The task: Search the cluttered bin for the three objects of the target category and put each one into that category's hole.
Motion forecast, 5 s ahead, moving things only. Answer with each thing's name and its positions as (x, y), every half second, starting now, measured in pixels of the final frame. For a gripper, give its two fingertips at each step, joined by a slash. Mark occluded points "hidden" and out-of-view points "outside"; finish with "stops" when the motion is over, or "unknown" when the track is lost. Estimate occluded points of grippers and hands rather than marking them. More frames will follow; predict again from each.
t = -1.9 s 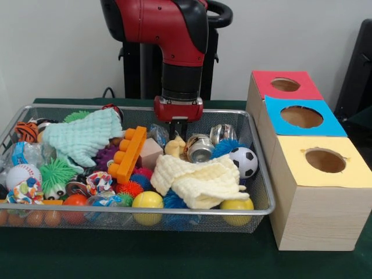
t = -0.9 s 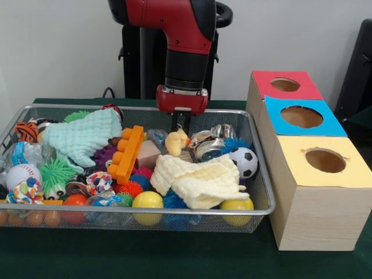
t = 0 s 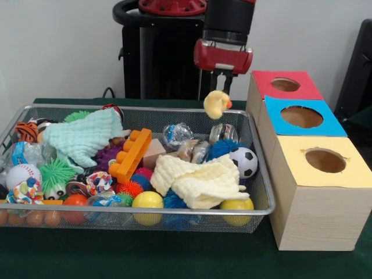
yellow plush duck: (217, 104) (233, 74) (237, 69) (242, 68) (250, 70) (256, 70) (265, 69) (283, 67) (283, 71) (277, 75) (276, 76)
crushed metal can: (193, 152) (198, 140) stops
crushed clear plastic bottle: (177, 135) (162, 135) stops
gripper: (216, 107)/(214, 106) (233, 76)/(232, 76) (235, 68)/(233, 68) (244, 69)/(243, 69) (251, 70)/(250, 70) (257, 70)/(256, 70) (265, 69)/(264, 69) (285, 66)/(284, 66) (284, 70)/(283, 70) (277, 75)/(275, 74) (277, 75)/(276, 74)

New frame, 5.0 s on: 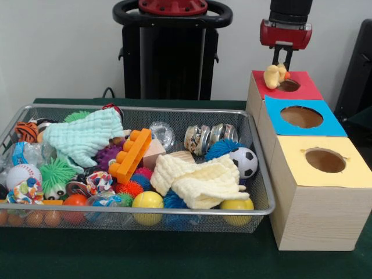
yellow plush duck: (276, 76) (279, 76) (286, 75) (287, 74) (288, 75) (288, 78) (287, 81) stops
gripper: (277, 75)/(276, 74) (279, 75)/(278, 75) (287, 73)/(286, 73) (288, 73)/(287, 73) (288, 73)/(287, 73) (297, 73)/(282, 72) (302, 73)/(284, 71) (304, 73)/(286, 71) (304, 73)/(286, 71) (288, 73)/(288, 73) (291, 70)/(291, 70)

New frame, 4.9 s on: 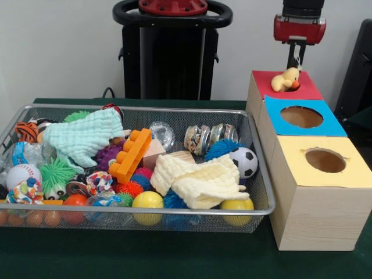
gripper: (291, 70)/(291, 70) (296, 60)/(296, 60) (300, 51)/(300, 51) (292, 52)/(292, 52) (279, 59)/(279, 59) (275, 64)/(275, 64) (271, 71)/(271, 71) (270, 77)/(270, 77) (271, 77)/(271, 77) (273, 77)/(273, 77) (282, 74)/(282, 74)

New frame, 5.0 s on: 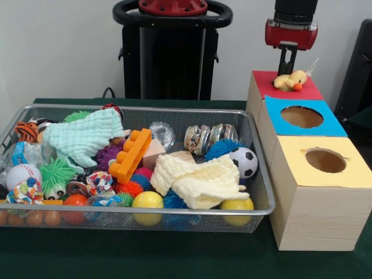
gripper: (282, 74)/(282, 74) (285, 75)/(285, 75) (284, 79)/(284, 79) (285, 80)/(285, 80) (285, 76)/(285, 76) (290, 63)/(290, 63) (292, 59)/(292, 59) (289, 62)/(289, 62) (283, 69)/(283, 69) (283, 70)/(283, 70) (287, 72)/(287, 72)

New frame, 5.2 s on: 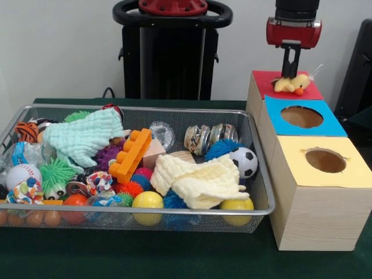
gripper: (286, 75)/(286, 75) (284, 82)/(284, 82) (282, 85)/(282, 85) (282, 86)/(282, 86) (281, 86)/(281, 86) (279, 86)/(279, 86) (276, 89)/(276, 89) (275, 88)/(275, 88) (276, 79)/(276, 79) (279, 71)/(279, 71) (280, 59)/(280, 59)

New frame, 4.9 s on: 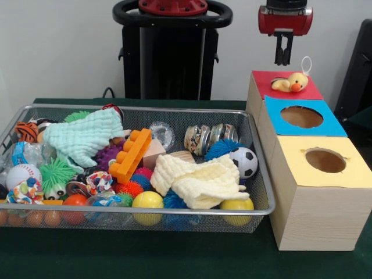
gripper: (280, 61)/(280, 61) (282, 51)/(282, 51) (280, 54)/(280, 54) (277, 65)/(277, 65) (283, 74)/(283, 74) (290, 77)/(290, 77) (297, 94)/(297, 94) stops

